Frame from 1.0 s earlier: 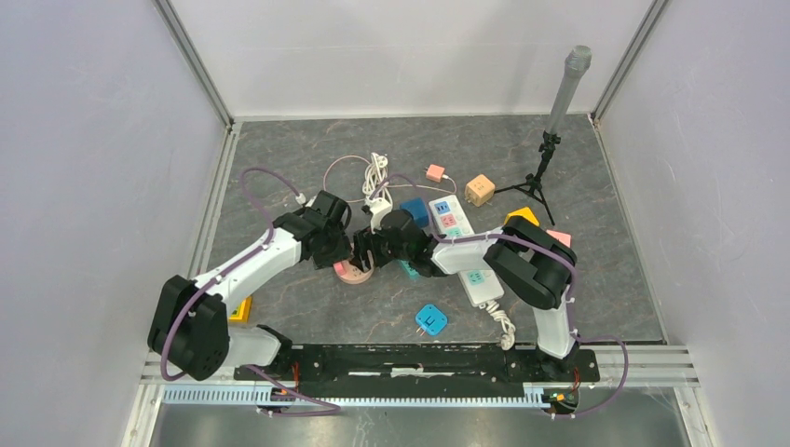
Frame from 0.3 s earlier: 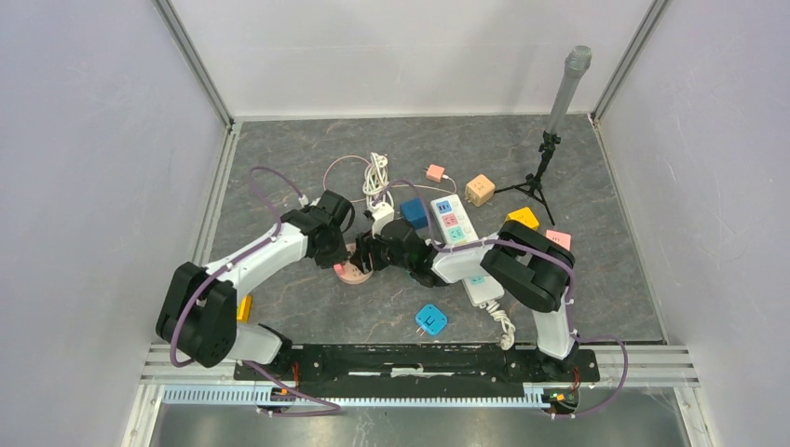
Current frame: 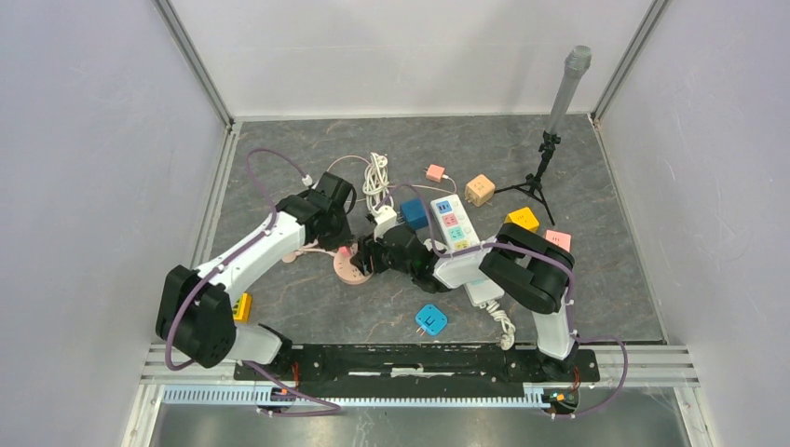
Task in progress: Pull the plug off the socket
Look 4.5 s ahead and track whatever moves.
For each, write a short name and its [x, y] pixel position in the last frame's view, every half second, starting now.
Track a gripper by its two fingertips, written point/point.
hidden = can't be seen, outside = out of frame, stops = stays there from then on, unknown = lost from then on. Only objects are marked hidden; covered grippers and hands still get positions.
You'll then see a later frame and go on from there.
pink square plug: [344, 248] [336, 251] [321, 239] [340, 213] [357, 209] [359, 216] stops
robot's left gripper: [343, 246]/[349, 244] [333, 248]/[339, 247] [321, 236]/[327, 234] [339, 212]/[344, 209] [362, 210]/[367, 207] [350, 223]/[365, 216] [326, 215]/[356, 203] [293, 204]/[327, 192] [252, 211]/[289, 200] [233, 223]/[270, 212]
robot's right gripper: [356, 261]/[371, 252] [357, 261]/[373, 252] [357, 262]/[375, 246] [394, 251]/[416, 237] [414, 249]/[436, 238] [413, 250]/[435, 239] [420, 247]/[443, 237] [494, 224]/[526, 221] [611, 210]/[658, 229] [653, 218]/[699, 241]

